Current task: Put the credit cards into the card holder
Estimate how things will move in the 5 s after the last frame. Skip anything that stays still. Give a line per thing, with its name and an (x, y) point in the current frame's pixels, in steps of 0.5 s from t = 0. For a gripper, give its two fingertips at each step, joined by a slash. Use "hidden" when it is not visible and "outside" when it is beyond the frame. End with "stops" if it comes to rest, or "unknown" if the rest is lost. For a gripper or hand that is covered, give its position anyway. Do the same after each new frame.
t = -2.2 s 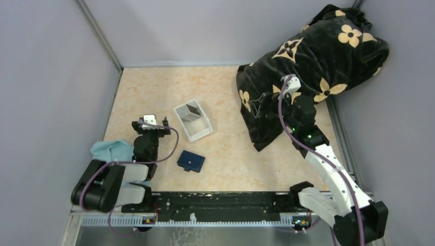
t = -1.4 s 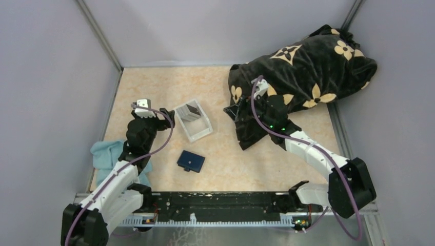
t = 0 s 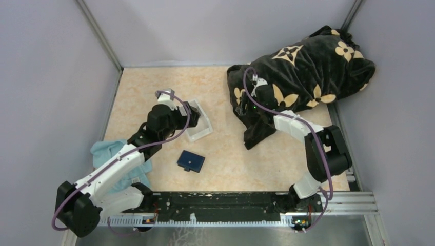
black flower-patterned pillow: (299, 80) (299, 80) (299, 80) (299, 80) (296, 78) (299, 71) (302, 59) (309, 53) (322, 52) stops
robot's left gripper: (182, 115)/(199, 113) (209, 105)/(227, 106) (233, 110)/(249, 113) (243, 115)/(258, 118) (248, 116)/(261, 118) (261, 111)/(271, 111) (274, 110)/(281, 109) (277, 111)/(284, 110) (282, 117)/(290, 117) (278, 122)/(286, 123) (274, 126)/(284, 128)
robot's right gripper: (236, 109)/(246, 109) (244, 77)/(258, 78) (298, 88)/(311, 99) (308, 94)/(317, 108) (302, 86)/(302, 86) (306, 61)/(307, 62) (300, 54)/(300, 54) (283, 48)/(283, 48) (326, 56)/(328, 58) (331, 53)/(349, 66) (342, 44)/(360, 60)

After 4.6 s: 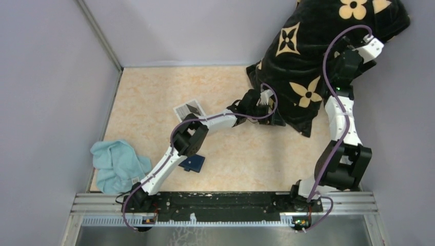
robot's left gripper: (276, 125)/(285, 125) (273, 127)/(283, 129) (248, 121)/(264, 127) (210, 111)/(228, 113) (184, 115)/(197, 113) (177, 139)/(183, 136) (170, 149)/(174, 146) (164, 141)/(169, 136) (167, 136)/(172, 131) (171, 136)/(176, 132) (176, 130)/(180, 126)
robot's right gripper: (337, 46)/(355, 61) (327, 47)/(346, 62) (280, 70)/(305, 73) (245, 91)/(266, 86) (219, 102)/(235, 95) (202, 128)/(215, 117) (191, 123)/(202, 112) (183, 109)/(194, 100) (180, 113)/(190, 106) (181, 113)/(189, 108) (185, 110)/(189, 108)

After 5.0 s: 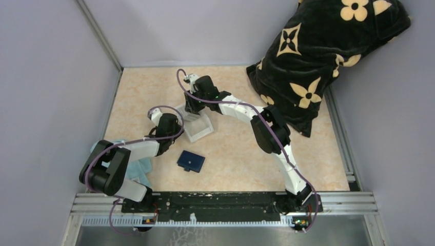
white card tray: (194, 120) (198, 118) (201, 115) (205, 111) (207, 110) stops
black credit card: hidden hidden hidden hidden hidden (219, 105) (218, 131) (216, 133) stops
robot's left gripper: (176, 130)/(180, 126) (177, 126)/(182, 123) (180, 119)/(185, 116) (186, 112)/(190, 109) (182, 107)/(191, 102) (184, 106)/(198, 104) (197, 117)/(206, 122) (205, 124)/(211, 130) (210, 127)/(213, 132) (213, 130)/(214, 132) (214, 130)/(214, 130)
robot's right gripper: (185, 110)/(188, 108) (187, 109)/(189, 108) (190, 104)/(192, 103) (200, 97)/(200, 96) (212, 90)/(212, 90) (220, 98)/(220, 98) (218, 125)/(218, 125) (217, 125)/(217, 125) (216, 125)/(216, 125) (214, 122)/(214, 122) (215, 120)/(218, 118)

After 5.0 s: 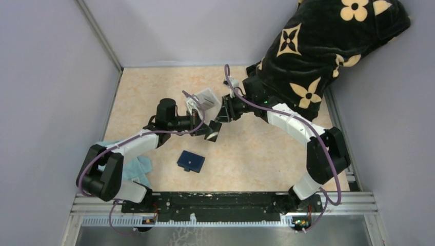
black credit card: (213, 131) (193, 137) hidden hidden hidden hidden hidden hidden hidden hidden (154, 156)
navy blue card holder: (191, 161) (191, 161) (191, 161) (191, 161) hidden hidden (192, 158) (192, 154) (192, 150) (192, 147) (189, 143)
robot's left gripper: (213, 131)/(213, 131) (192, 136)/(192, 136) (176, 154)/(176, 154) (160, 158)/(160, 158) (154, 161)/(154, 161) (152, 163)/(152, 163) (152, 164)/(152, 164) (152, 164)/(152, 164) (151, 163)/(151, 163) (151, 163)/(151, 163) (152, 158)/(152, 158)
robot's right gripper: (215, 120)/(218, 118) (215, 134)/(223, 127) (204, 161)/(212, 148) (199, 166)/(207, 152) (192, 168)/(200, 154) (190, 170)/(197, 155) (192, 164)/(200, 150) (193, 154)/(200, 142) (193, 151)/(198, 140) (196, 149)/(197, 143) (197, 141)/(197, 141)

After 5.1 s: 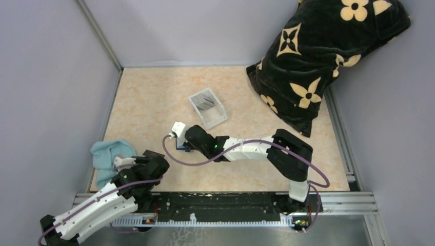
black credit card: (154, 156) (164, 141) (178, 136) (192, 139) (194, 147) (196, 149) (201, 149) (201, 148) (197, 146) stops
navy blue card holder: (188, 141) (193, 137) (200, 144) (202, 148) (208, 148) stops
robot's left gripper: (153, 155)/(153, 155) (163, 140)/(163, 140) (182, 133)/(182, 133) (192, 138)/(192, 138) (195, 147)/(195, 147) (196, 148)/(196, 148) (203, 148)/(203, 148) (204, 145)/(204, 145) (197, 145)/(197, 145) stops
robot's right gripper: (195, 136)/(195, 136) (199, 127)/(199, 127) (205, 145)/(205, 145) (210, 148)/(210, 148) (218, 147)/(218, 147) (223, 148)/(224, 148) stops

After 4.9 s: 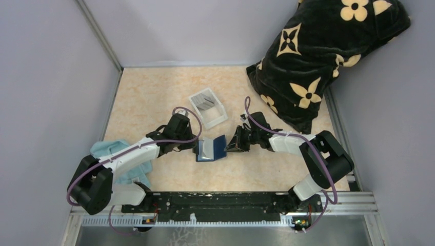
black credit card: (194, 145) (195, 147) (195, 148) (196, 149) (196, 149) (198, 149) (200, 149) (203, 149) (207, 150) (212, 153) (214, 154)
robot's left gripper: (196, 143)/(196, 143) (196, 145)/(196, 145) (195, 146)/(195, 146) (197, 148)/(197, 148) (197, 148)/(197, 148) (199, 149)/(199, 149) (201, 148)/(201, 148) (204, 147)/(204, 147) (208, 149)/(208, 149) (212, 153)/(212, 153) (215, 153)/(215, 153)
robot's right gripper: (225, 149)/(225, 149) (225, 149)/(225, 150) (225, 149)/(225, 149) (225, 149)/(225, 149) (226, 150)/(226, 150) (226, 150)/(226, 150) (227, 152)/(227, 152) (227, 152)/(228, 152) (228, 153)/(228, 153) (229, 154)/(229, 154) (234, 152)/(239, 153)

